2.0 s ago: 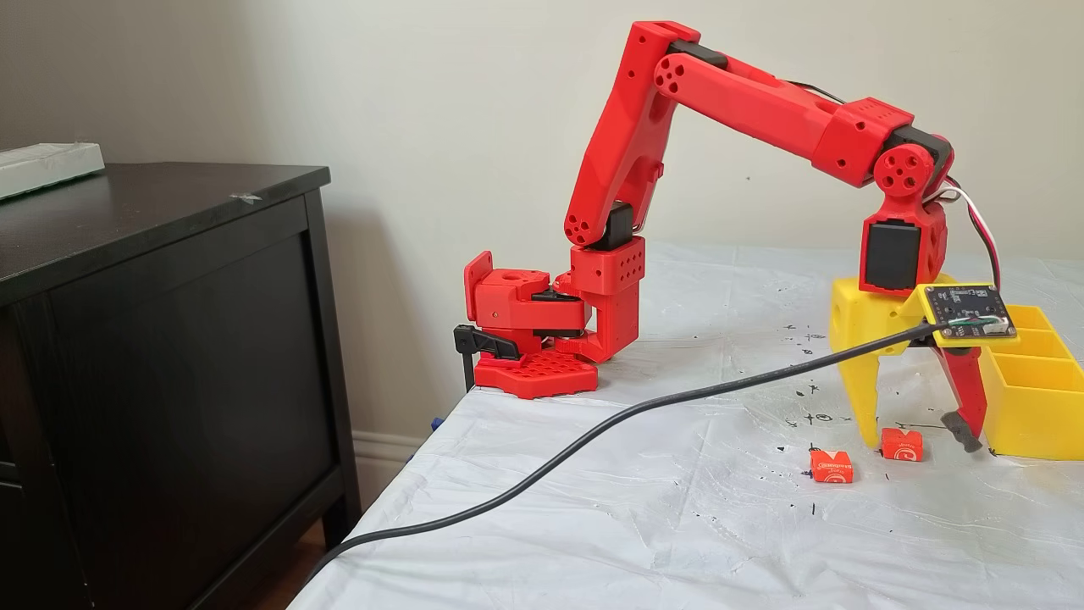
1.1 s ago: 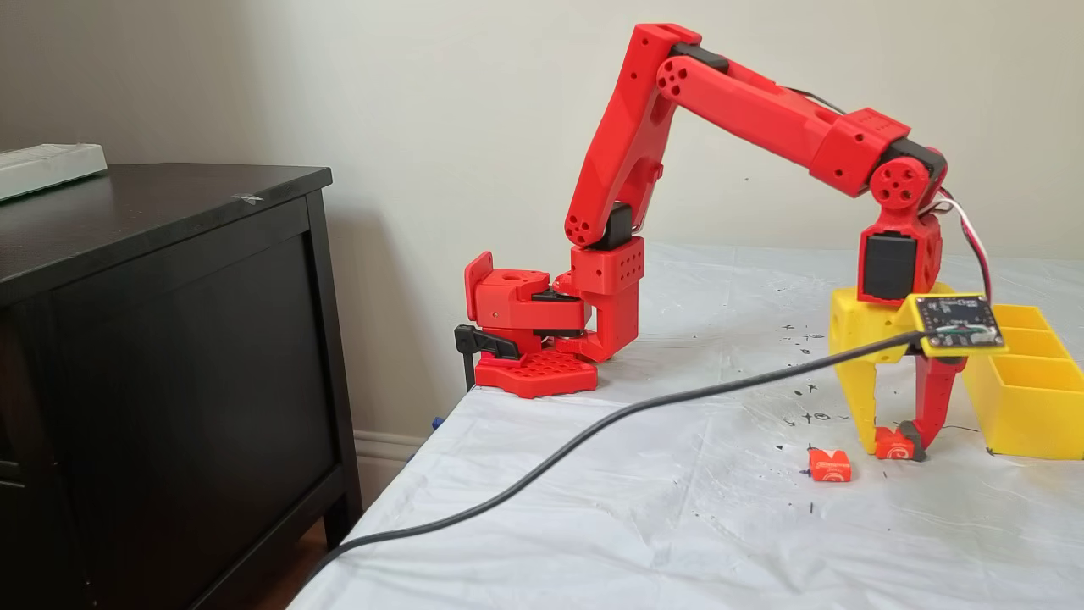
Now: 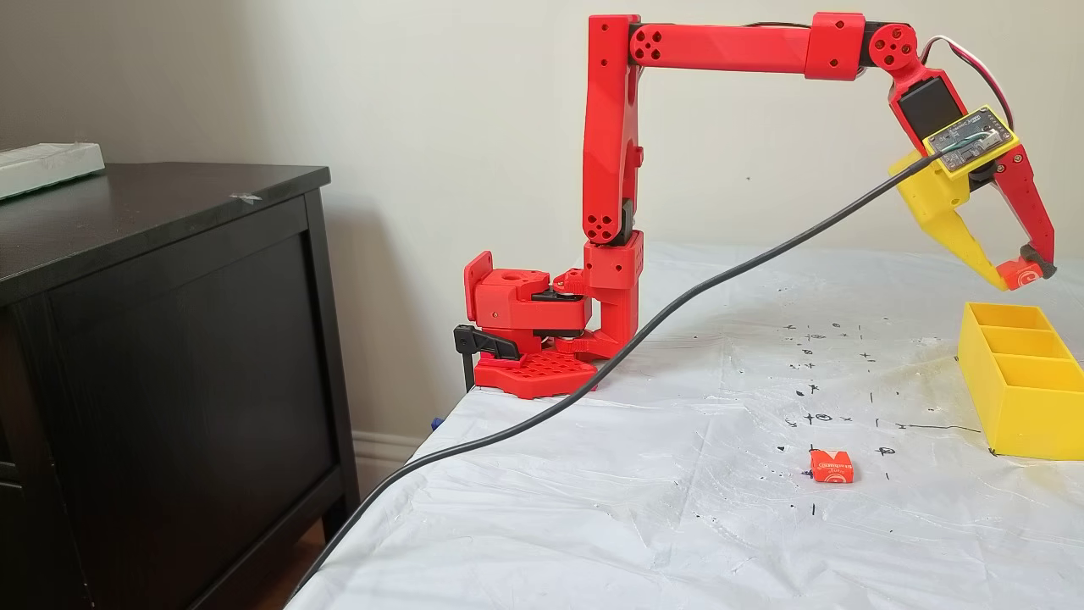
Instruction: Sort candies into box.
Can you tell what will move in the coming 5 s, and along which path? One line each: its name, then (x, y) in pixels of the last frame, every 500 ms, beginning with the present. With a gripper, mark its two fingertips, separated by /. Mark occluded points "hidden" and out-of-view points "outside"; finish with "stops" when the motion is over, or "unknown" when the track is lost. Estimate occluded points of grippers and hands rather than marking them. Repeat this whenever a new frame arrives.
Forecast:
red wrapped candy: (1018, 273) (1013, 295) (1016, 307) (1015, 313) hidden hidden hidden hidden hidden hidden hidden
yellow and red gripper: (1003, 286)/(1045, 274) (996, 307)/(1040, 297) (998, 320)/(1042, 308) (990, 328)/(1054, 300) (968, 331)/(1027, 296) (894, 359)/(906, 359) (793, 422)/(819, 423) (790, 433)/(877, 430) (790, 450)/(896, 441) (789, 461)/(883, 457) (788, 468)/(873, 466)

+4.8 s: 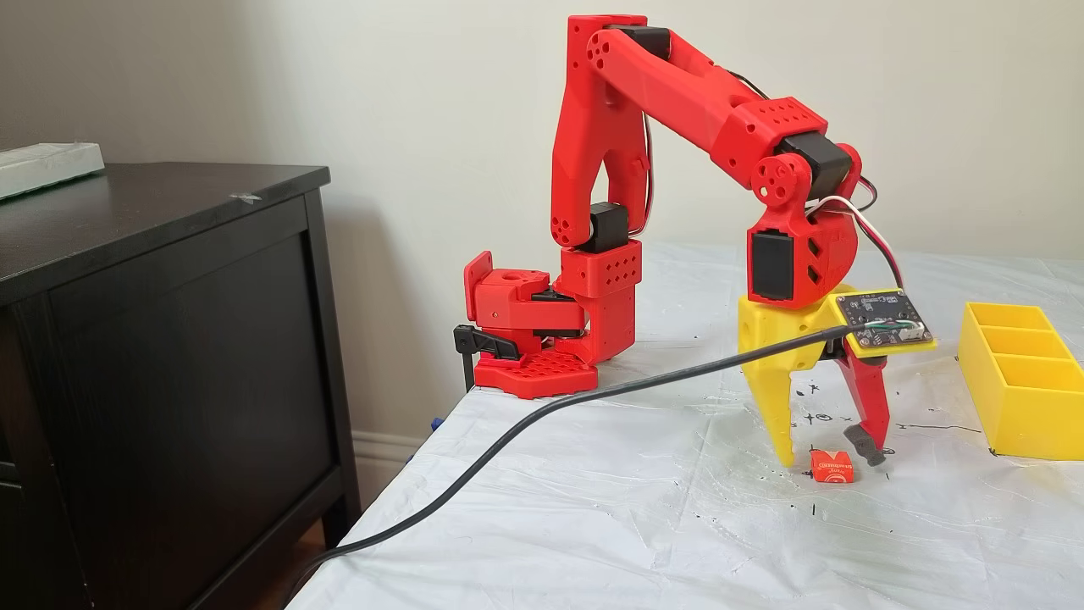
red wrapped candy: (832, 466) (832, 466) (870, 426) (933, 360) (997, 294) (1021, 316) (1017, 346) (1027, 349) (1037, 347) hidden hidden
yellow and red gripper: (789, 466)/(876, 463) (787, 472)/(870, 471) (829, 436)/(903, 433) (901, 372)/(963, 364) (973, 308)/(1023, 295) (1001, 331)/(1048, 316) (994, 355)/(1042, 348) (1007, 359)/(1054, 350) (1016, 359)/(1067, 337) (1013, 355)/(1081, 288) (1003, 355)/(1081, 319)

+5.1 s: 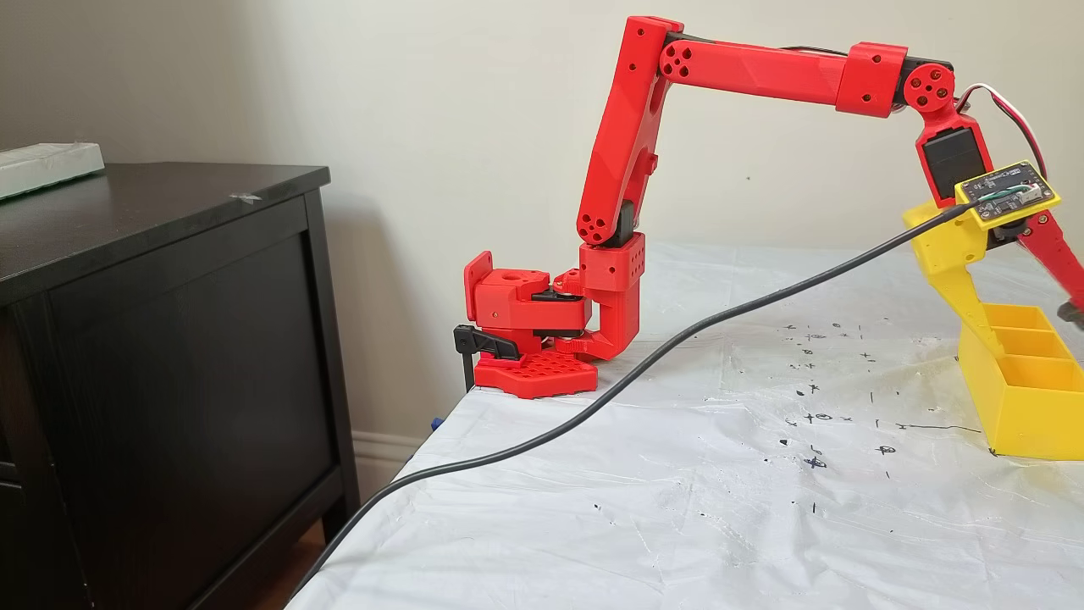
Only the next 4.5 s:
yellow and red gripper: (1001, 356)/(1081, 329) (948, 305)/(959, 305) (805, 337)/(813, 334) (747, 365)/(755, 362) (744, 364)/(752, 361) (744, 364)/(752, 361) (744, 364)/(752, 361) (744, 364)/(752, 361) (744, 359)/(753, 356) (703, 344)/(697, 342)

